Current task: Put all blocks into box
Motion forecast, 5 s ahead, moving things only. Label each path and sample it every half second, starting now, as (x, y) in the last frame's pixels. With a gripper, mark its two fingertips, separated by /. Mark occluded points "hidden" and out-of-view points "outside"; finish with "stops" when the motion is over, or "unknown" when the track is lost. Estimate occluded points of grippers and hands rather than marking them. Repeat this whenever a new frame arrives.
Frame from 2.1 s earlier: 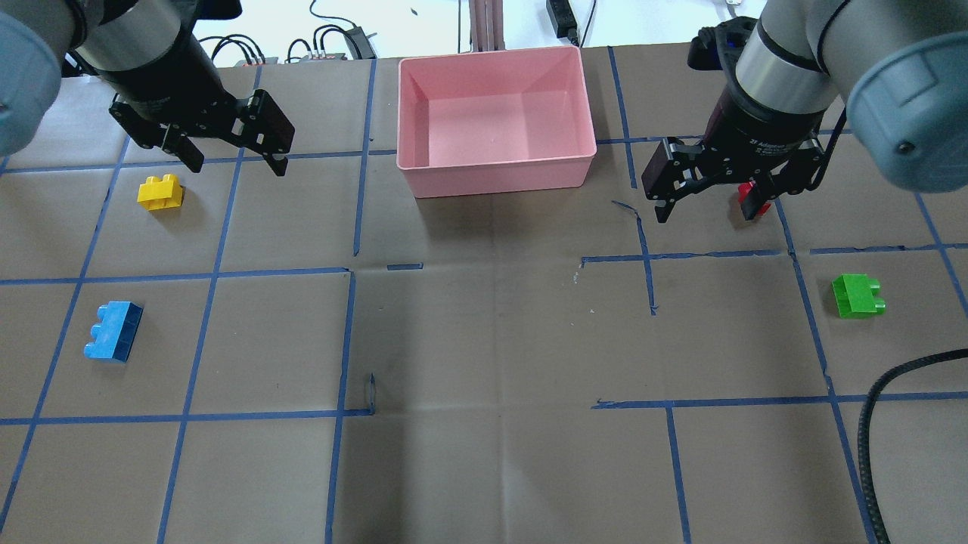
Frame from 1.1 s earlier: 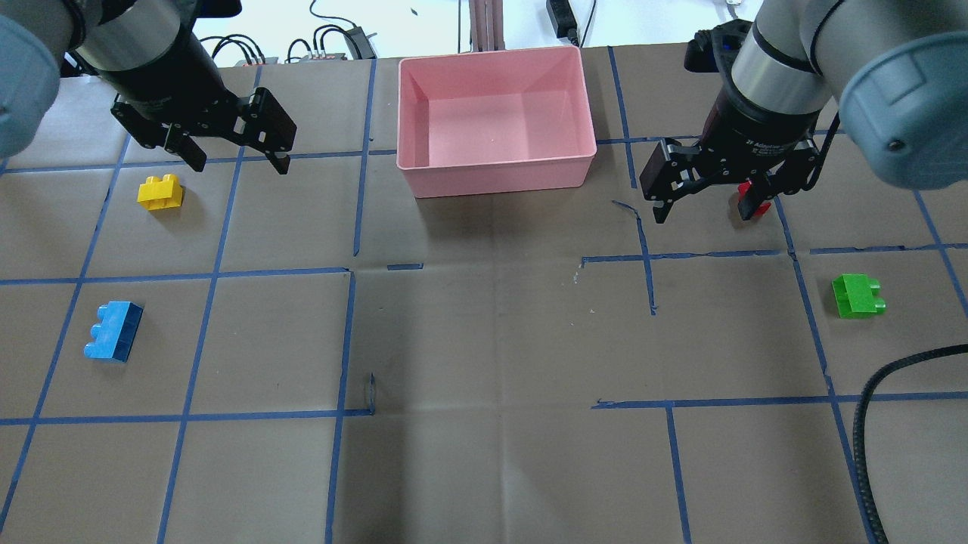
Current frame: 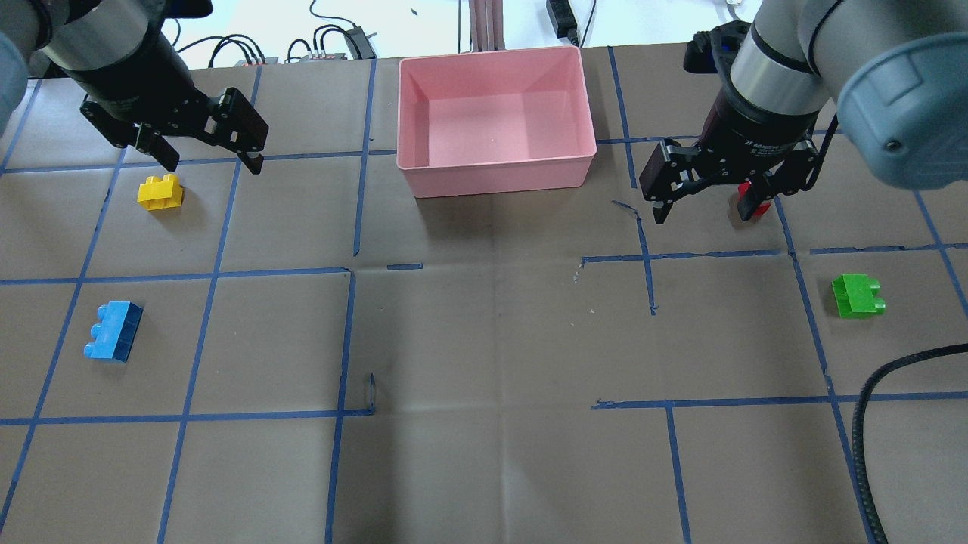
robot's left gripper: (180, 168)/(256, 170) (32, 188)/(106, 191) outside outside outside/(43, 296) (41, 303)/(92, 295) (76, 318)/(123, 312) (89, 324)/(136, 319) (89, 322)/(135, 319) (104, 326)/(135, 324) (101, 326)/(132, 324)
robot's right gripper: (660, 218)/(738, 215) (668, 214)/(744, 209) (760, 199)/(833, 192) (861, 203)/(932, 197) (874, 236)/(938, 238) (858, 249)/(919, 249) (855, 275)/(912, 273) (848, 287)/(905, 284) (841, 294)/(896, 292) stops

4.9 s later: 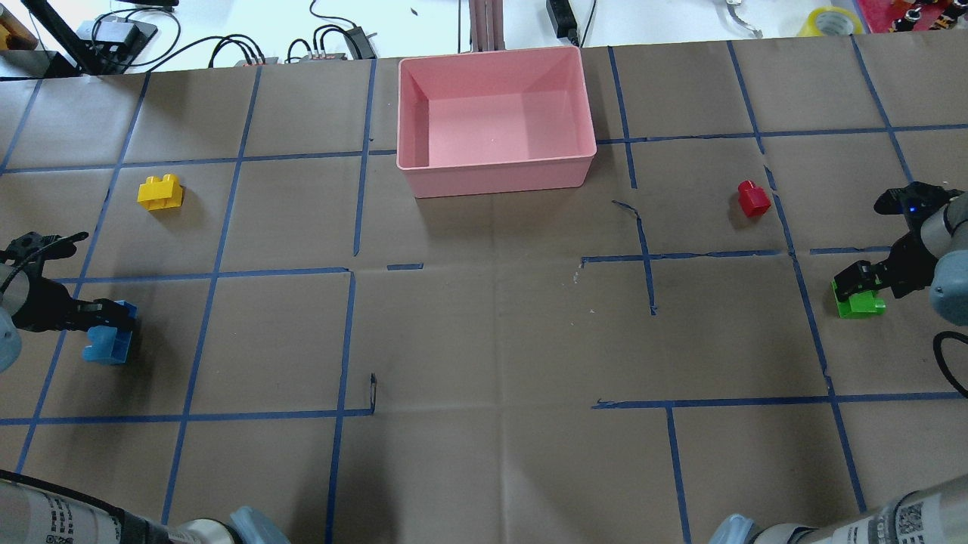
blue block: (110, 332) (91, 291) (72, 193) (207, 97) (364, 71) (416, 87) (440, 112) (455, 128) stops
green block: (858, 295) (860, 299) (865, 302) (884, 280) (912, 228) (893, 202) (862, 184) (816, 158) (738, 114) (610, 86) (525, 79)
robot's left gripper: (102, 327)/(133, 324) (79, 295)/(112, 293) (62, 190)/(96, 188) (202, 88)/(238, 83) (362, 69)/(399, 59) (415, 86)/(449, 78) (420, 93)/(466, 83) (388, 65)/(440, 51) (268, 40)/(325, 27) (118, 69)/(176, 62) (73, 84)/(117, 106)
robot's right gripper: (840, 296)/(893, 294) (837, 302)/(884, 300) (843, 308)/(879, 306) (858, 290)/(895, 288) (889, 234)/(930, 230) (881, 201)/(924, 198) (835, 181)/(876, 180) (796, 166)/(836, 166) (713, 116)/(754, 116) (585, 87)/(623, 92) (499, 82)/(534, 89)

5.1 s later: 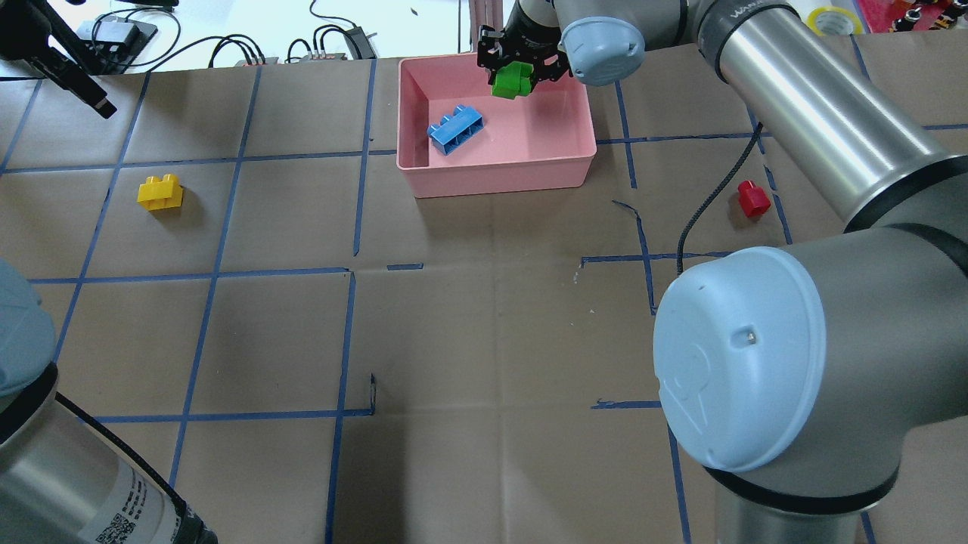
green block: (511, 79) (506, 115) (511, 104) stops
red block: (753, 198) (753, 198) (753, 198) (753, 198) (753, 198) (753, 198) (753, 198) (753, 198) (751, 199) (758, 177) (731, 134)
robot's left gripper: (72, 88)/(110, 115) (70, 120)/(73, 162) (99, 133)/(89, 175) (138, 137)/(129, 178) (159, 156)/(152, 197) (157, 170)/(149, 211) (161, 179)/(152, 220) (160, 175)/(151, 217) (158, 173)/(149, 215) (161, 176)/(152, 217) (165, 177)/(158, 213)
robot's right gripper: (494, 79)/(529, 87) (482, 63)/(534, 74) (542, 67)/(599, 69) (672, 69)/(731, 66) (718, 135)/(770, 130) (739, 173)/(788, 166) (731, 193)/(779, 185) (728, 203)/(774, 194) (738, 206)/(759, 203) (746, 187)/(765, 184) (730, 136)/(750, 135)

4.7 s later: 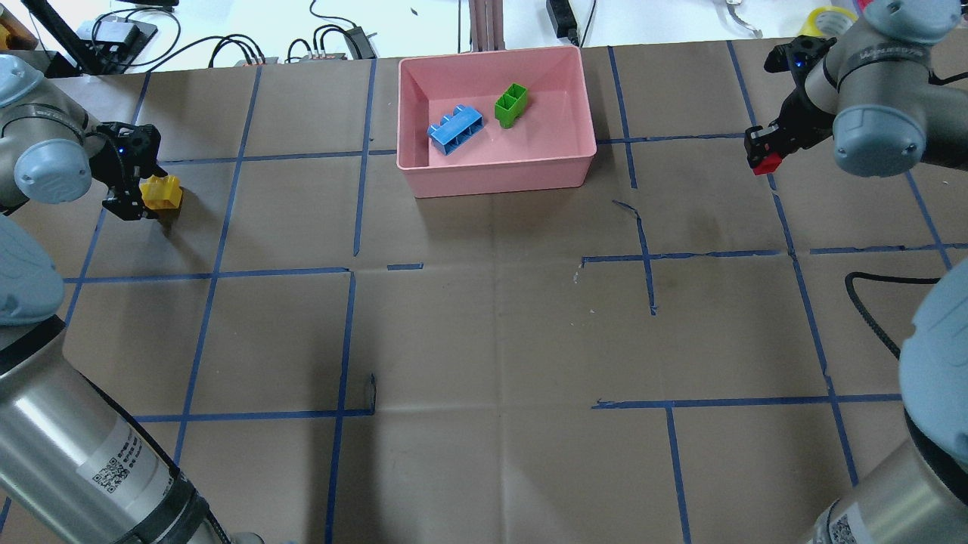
red block: (764, 159) (701, 111) (575, 102) (506, 103) (492, 129) (489, 157) stops
yellow block: (160, 192) (162, 192) (155, 186) (134, 154) (170, 120) (221, 88) (308, 79) (387, 90) (429, 104) (445, 118) (445, 118)
robot's left gripper: (162, 178)/(154, 216) (166, 178)/(159, 209) (161, 175)/(156, 202) (139, 143)/(135, 173) (146, 96)/(152, 125) (216, 77)/(235, 99) (300, 71)/(328, 80) (383, 83)/(415, 81) (425, 103)/(457, 100) (410, 100)/(460, 95) (320, 84)/(377, 82)
robot's right gripper: (750, 163)/(769, 160) (686, 113)/(707, 114) (559, 100)/(579, 107) (491, 101)/(510, 108) (471, 100)/(506, 114) (503, 93)/(556, 106) (575, 109)/(637, 113) (633, 183)/(706, 178) (661, 239)/(739, 231) (668, 223)/(752, 217) (666, 221)/(751, 215)

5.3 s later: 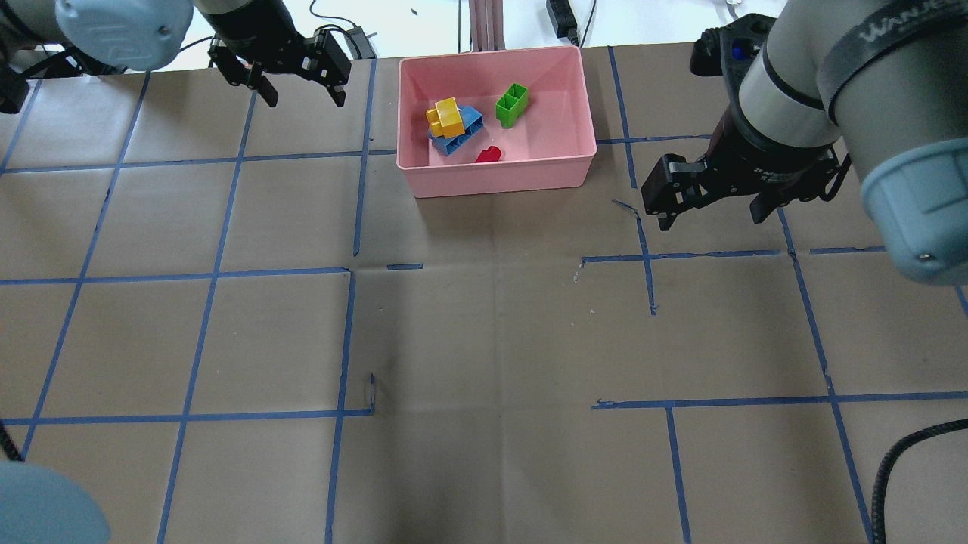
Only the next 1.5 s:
robot's left gripper: (282, 110)/(343, 110) (244, 166)/(310, 174) (229, 165)/(298, 175) (223, 163)/(293, 172)

